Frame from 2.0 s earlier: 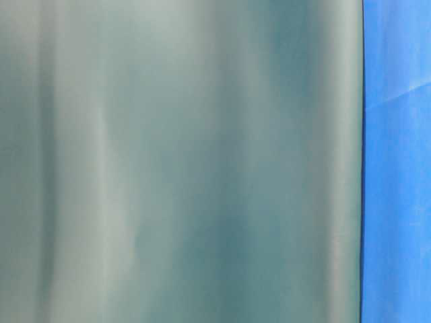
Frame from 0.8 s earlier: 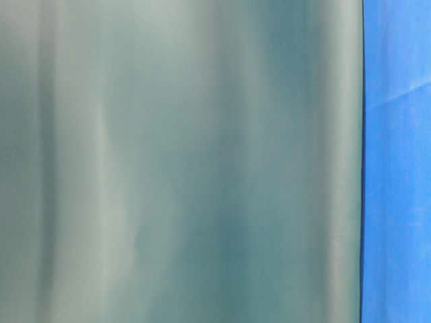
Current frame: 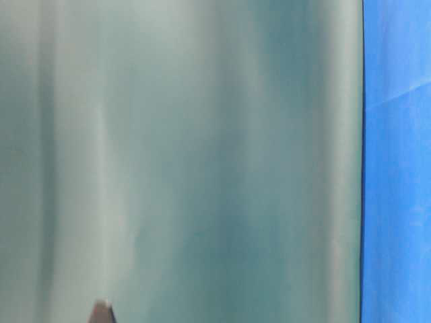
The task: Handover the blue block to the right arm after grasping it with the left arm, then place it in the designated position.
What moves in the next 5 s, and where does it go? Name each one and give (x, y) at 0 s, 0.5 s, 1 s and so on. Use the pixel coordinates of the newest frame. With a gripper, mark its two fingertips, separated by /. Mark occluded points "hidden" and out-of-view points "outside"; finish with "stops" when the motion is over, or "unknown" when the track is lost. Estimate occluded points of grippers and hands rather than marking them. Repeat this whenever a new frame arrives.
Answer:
left gripper: (98, 304)/(106, 302) (104, 215)/(132, 207) (159, 194)/(181, 191) (188, 228)/(202, 215) (211, 235)/(218, 217) (218, 231)/(224, 213) (218, 231)/(224, 213) (222, 230)/(227, 213) (325, 222)/(311, 209) (430, 224)/(430, 209) (430, 242)/(430, 221)

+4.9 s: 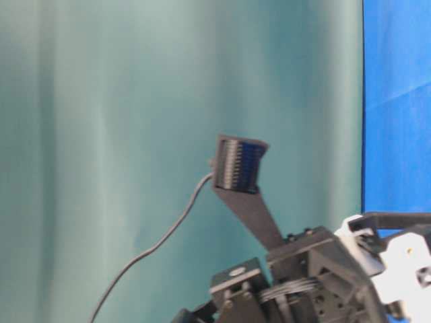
blue block: hidden hidden hidden hidden (367, 233) (233, 233) (210, 235) (199, 236) (200, 227) (143, 214) (98, 228)
left gripper: (430, 242)/(430, 222) (430, 242)/(430, 219) (430, 239)/(430, 222) (417, 241)/(408, 226) (400, 242)/(382, 230) (261, 244)/(253, 234) (237, 246)/(230, 237) (226, 246)/(219, 238) (228, 235)/(219, 228) (162, 210)/(167, 205) (110, 220)/(128, 213)

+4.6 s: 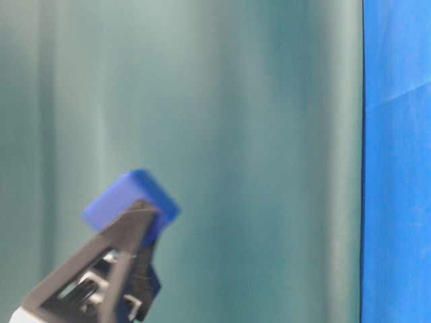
blue block: (131, 212) (91, 231) (51, 249) (44, 253) stops
left gripper: (150, 205)/(156, 201) (102, 223)/(122, 215) (54, 241)/(87, 230) (45, 245)/(80, 233) stops
right gripper: outside outside outside outside outside outside outside outside (74, 138)/(0, 147) (75, 233)/(2, 237) (82, 264)/(7, 267)

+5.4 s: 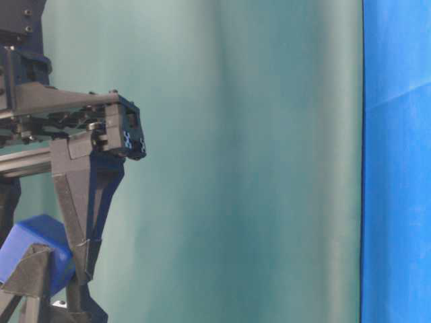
blue block: (40, 256) (40, 256) (38, 258) (30, 198) (23, 130) (22, 88) (31, 82) (39, 76) (44, 73) (46, 72) (64, 65)
left gripper: (42, 248)/(78, 236) (43, 248)/(78, 236) (36, 252)/(84, 238) (44, 261)/(85, 240) (40, 265)/(81, 243) stops
right gripper: (84, 282)/(9, 286) (85, 283)/(10, 287) (85, 281)/(12, 287) (79, 216)/(4, 230) (69, 151)/(2, 166) (59, 109)/(9, 125) (51, 102)/(32, 117) (42, 96)/(54, 109) (40, 93)/(64, 106) (43, 93)/(67, 106) (64, 84)/(86, 97)

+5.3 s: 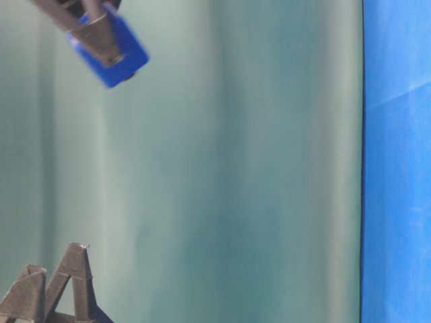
blue block: (107, 45) (127, 30) (128, 30) (197, 71) (305, 149) hidden hidden hidden hidden hidden hidden
left gripper: (37, 267)/(79, 244) (37, 267)/(79, 244) (37, 267)/(79, 244) (38, 267)/(80, 245) (47, 269)/(88, 246) (53, 269)/(92, 247) stops
right gripper: (114, 63)/(129, 76) (139, 44)/(152, 60) (140, 45)/(153, 61) (221, 86)/(221, 96) (342, 170)/(330, 173) (405, 213)/(394, 218) (427, 224)/(426, 236) (430, 223)/(430, 238) (430, 220)/(430, 236) (354, 182)/(355, 195) (235, 126)/(238, 132)

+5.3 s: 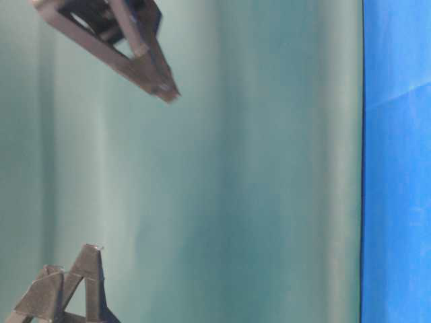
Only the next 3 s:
right gripper: (170, 96)/(174, 98) (141, 85)/(153, 93) (111, 75)/(131, 88) (87, 67)/(113, 83) stops

